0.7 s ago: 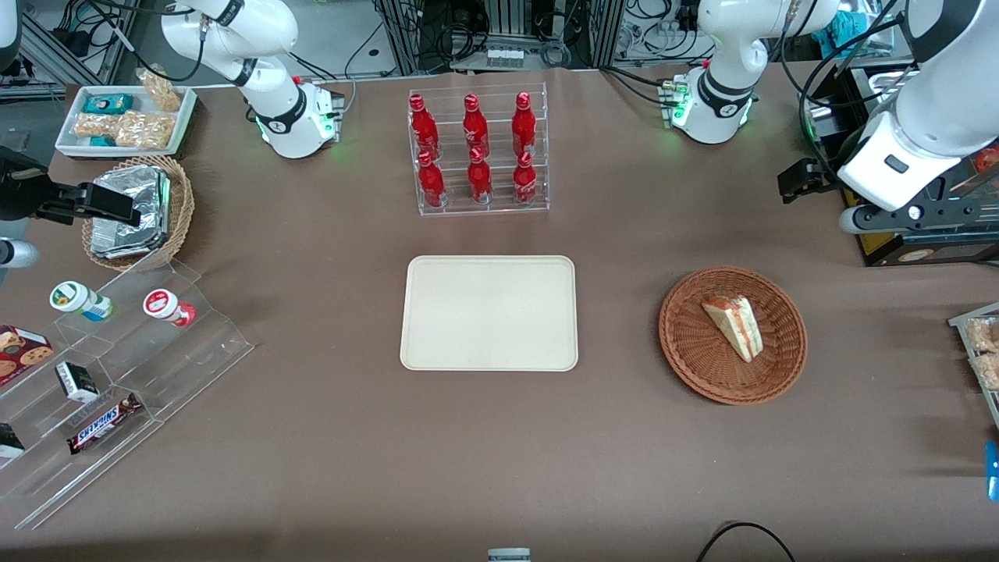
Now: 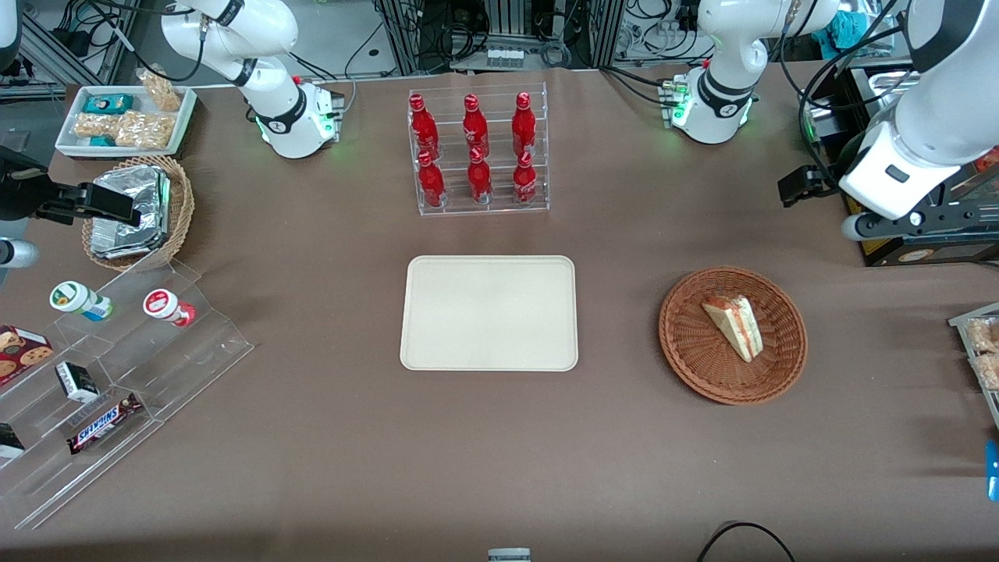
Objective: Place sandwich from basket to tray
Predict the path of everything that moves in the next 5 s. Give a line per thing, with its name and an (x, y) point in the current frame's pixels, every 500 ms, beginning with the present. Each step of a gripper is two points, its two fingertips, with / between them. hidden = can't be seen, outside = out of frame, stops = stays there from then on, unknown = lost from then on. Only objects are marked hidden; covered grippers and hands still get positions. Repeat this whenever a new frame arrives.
triangular sandwich: (735, 326) (735, 326) (735, 326) (735, 326) (735, 326) (735, 327) (733, 331) (699, 332) (617, 317) (534, 303) (493, 293)
gripper: (787, 202)/(850, 194) (757, 262)/(811, 253) (730, 300)/(775, 292) (720, 319)/(759, 305) (714, 321)/(750, 305) (716, 318)/(743, 305) (726, 320)/(735, 315) (686, 319)/(694, 316) (570, 285)/(579, 284) (500, 275)/(511, 275) (478, 269)/(490, 268)

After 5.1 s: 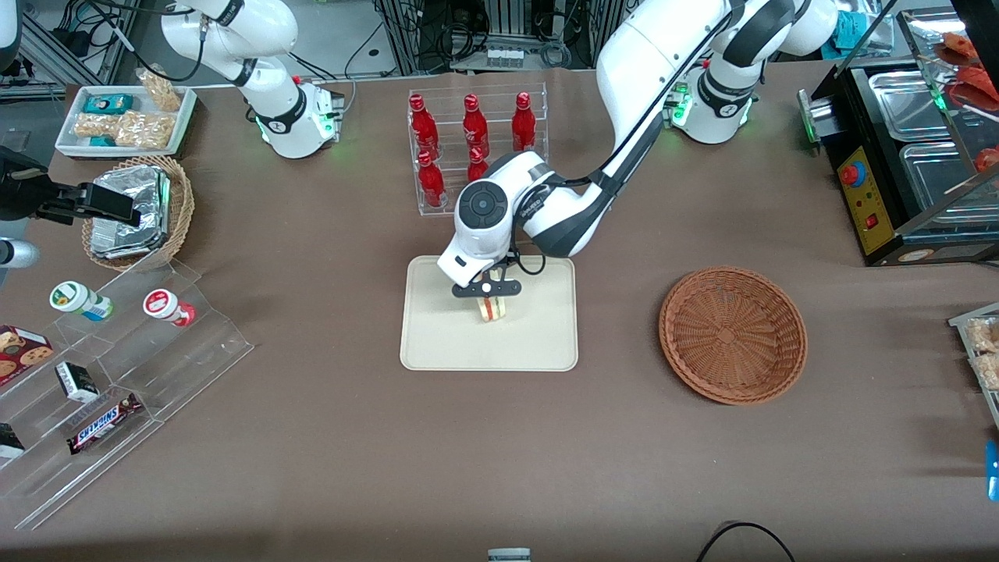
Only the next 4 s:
gripper: (479, 270)/(492, 269) (481, 276)/(504, 275) (483, 287)/(525, 283) (591, 267)/(643, 261) (715, 226)/(775, 218) (779, 197)/(845, 190) (784, 210)/(850, 202) (798, 201)/(863, 193) (784, 201)/(849, 194)

